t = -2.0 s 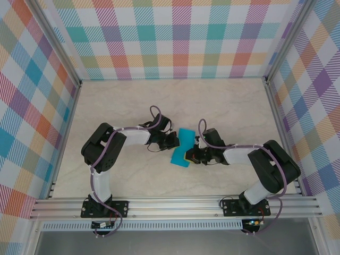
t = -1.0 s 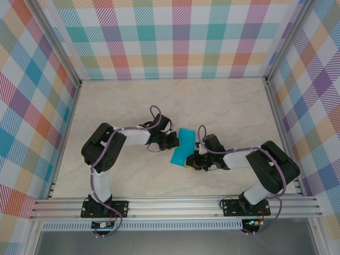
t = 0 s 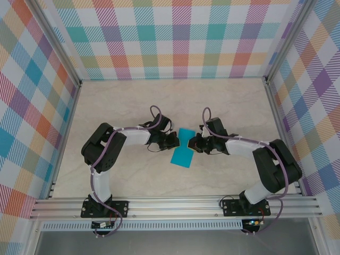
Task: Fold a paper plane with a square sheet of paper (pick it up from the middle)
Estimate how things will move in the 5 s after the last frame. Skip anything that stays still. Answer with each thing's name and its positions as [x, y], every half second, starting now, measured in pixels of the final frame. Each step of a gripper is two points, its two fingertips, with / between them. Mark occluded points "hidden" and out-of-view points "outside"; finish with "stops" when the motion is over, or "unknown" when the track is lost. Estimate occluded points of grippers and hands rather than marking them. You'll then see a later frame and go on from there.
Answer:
robot's left gripper: [179, 146]/[179, 146] [179, 146]/[179, 146] [179, 146]/[179, 146] [179, 146]/[179, 146] [179, 146]/[179, 146] [179, 146]/[179, 146] [178, 146]/[178, 146] [178, 146]/[178, 146] [178, 146]/[178, 146] [177, 148]/[177, 148] [172, 150]/[174, 149]
robot's right gripper: [187, 146]/[188, 147] [188, 151]/[188, 151] [189, 145]/[189, 145] [190, 144]/[191, 144] [191, 141]/[192, 141] [193, 135]/[193, 136] [193, 133]/[194, 133] [193, 134]/[194, 134] [193, 133]/[193, 133] [193, 130]/[194, 131] [188, 149]/[190, 149]

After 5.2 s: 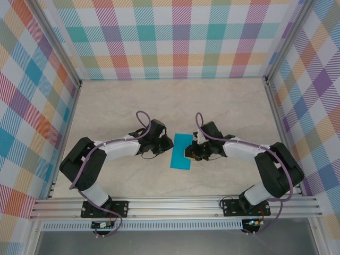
robot's left gripper: [170, 147]/[172, 146] [167, 149]/[170, 147] [167, 150]/[172, 147] [167, 150]/[174, 147] [168, 151]/[174, 148] [170, 151]/[176, 148] [175, 150]/[179, 148] [176, 149]/[178, 148] stops
robot's right gripper: [185, 156]/[186, 156] [187, 166]/[189, 167] [189, 159]/[192, 160] [188, 151]/[191, 153] [188, 151]/[191, 153] [188, 151]/[191, 153] [188, 151]/[192, 153] [187, 146]/[195, 148] [172, 168]/[183, 163] [171, 168]/[180, 163] [176, 165]/[180, 163]

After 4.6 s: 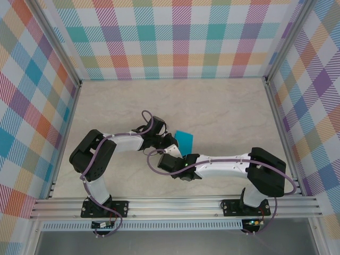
robot's left gripper: [177, 147]/[178, 147] [177, 147]/[178, 146] [172, 148]/[177, 145] [160, 144]/[168, 141] [162, 147]/[168, 144] [163, 149]/[169, 147] [166, 148]/[170, 146] [166, 149]/[171, 147] [167, 150]/[171, 148] [168, 150]/[171, 148] [173, 149]/[173, 149]
robot's right gripper: [173, 167]/[181, 162] [177, 165]/[180, 163] [179, 162]/[179, 162] [183, 159]/[183, 159] [188, 158]/[188, 158] [189, 156]/[190, 156] stops

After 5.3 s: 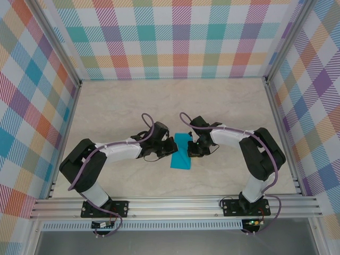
robot's right gripper: [190, 156]/[191, 156] [190, 156]/[192, 156] [190, 156]/[192, 156] [190, 156]/[192, 156] [190, 155]/[192, 155] [186, 156]/[187, 157] [184, 161]/[185, 161] [186, 165]/[187, 165] [185, 165]/[186, 165] [187, 168]/[188, 169] [182, 160]/[183, 161]

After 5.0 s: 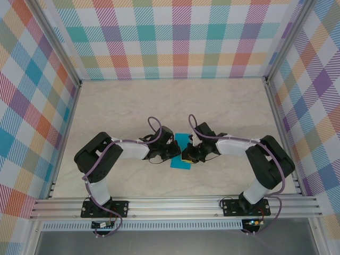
robot's left gripper: [180, 153]/[180, 153] [180, 153]/[180, 153] [180, 154]/[180, 154] [181, 154]/[181, 154] [180, 154]/[181, 154] [184, 153]/[185, 153] [181, 155]/[182, 155] [177, 150]/[177, 150] [172, 147]/[173, 146] [175, 143]/[176, 142] [179, 153]/[180, 152]
robot's right gripper: [182, 160]/[183, 160] [183, 164]/[185, 165] [187, 169]/[189, 170] [187, 166]/[189, 166] stops

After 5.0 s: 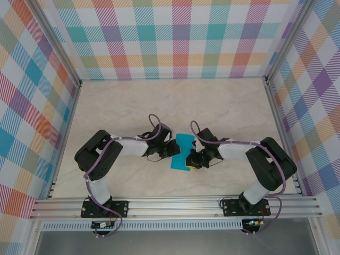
turquoise folded paper: [183, 152] [183, 152] [183, 152] [183, 152] [183, 152] [183, 152] [183, 152] [183, 151] [184, 150] [189, 145] [199, 138]
robot's left gripper: [179, 153]/[180, 152] [179, 153]/[180, 152] [179, 152]/[179, 152] [179, 152]/[179, 152] [179, 152]/[179, 152] [179, 152]/[179, 152] [178, 153]/[179, 152] [178, 153]/[179, 152] [172, 145]/[178, 143] [154, 146]/[162, 143] [150, 150]/[159, 146]
robot's right gripper: [186, 166]/[187, 166] [179, 157]/[180, 158] [181, 160]/[181, 161] [182, 162]/[183, 162] [185, 167]/[186, 168] [189, 170]/[191, 171] [188, 158]/[193, 160] [185, 156]/[188, 158] [186, 157]/[187, 157] [195, 147]/[196, 147] [201, 141]/[202, 141]

